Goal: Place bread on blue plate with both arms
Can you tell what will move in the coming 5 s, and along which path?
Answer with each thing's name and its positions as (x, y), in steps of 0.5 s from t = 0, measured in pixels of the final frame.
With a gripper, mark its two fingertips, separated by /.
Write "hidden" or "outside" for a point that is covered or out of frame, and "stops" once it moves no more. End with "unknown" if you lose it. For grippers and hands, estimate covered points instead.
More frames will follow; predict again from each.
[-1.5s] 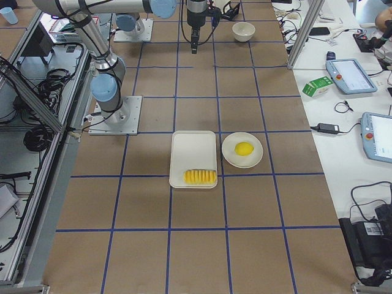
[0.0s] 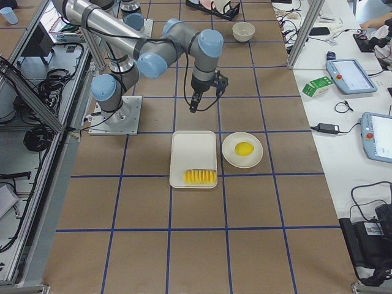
yellow ridged bread: (200, 177) (200, 177) (200, 177) (200, 177) (200, 177) (200, 177) (203, 173) (208, 158) (214, 127) (217, 105) (217, 90)
robot's right gripper: (199, 97)/(193, 112) (203, 137)/(198, 154) (206, 158)/(202, 175) (207, 165)/(203, 181) (205, 168)/(201, 184) (204, 170)/(200, 184) (204, 174)/(203, 179) (211, 158)/(210, 161) (217, 127)/(217, 128) (220, 100)/(219, 102) (219, 89)/(219, 90)

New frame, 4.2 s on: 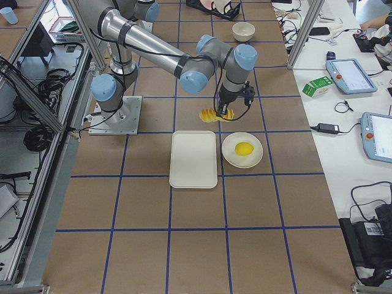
yellow ridged bread: (217, 115) (217, 98) (216, 86) (215, 80) (213, 77) (212, 75) (215, 67) (219, 60) stops
robot's left gripper: outside outside outside (228, 22)/(228, 22) (226, 43)/(226, 43) (220, 53)/(220, 53) (223, 45)/(225, 47) (224, 16)/(229, 21) outside outside outside
robot's right gripper: (218, 114)/(218, 116) (219, 94)/(219, 96) (218, 84)/(218, 86) (217, 77)/(217, 79) (215, 77)/(215, 79) (214, 75)/(214, 77) (217, 65)/(216, 66) (225, 57)/(225, 58) (228, 55)/(228, 56) (223, 55)/(223, 56) (222, 57)/(222, 59)

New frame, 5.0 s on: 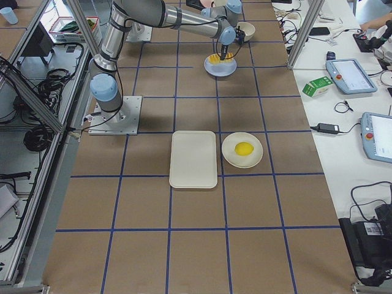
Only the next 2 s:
robot's right gripper: (222, 57)/(222, 59) (225, 52)/(224, 62) (231, 53)/(229, 63) (224, 45)/(221, 57) (215, 36)/(212, 48)

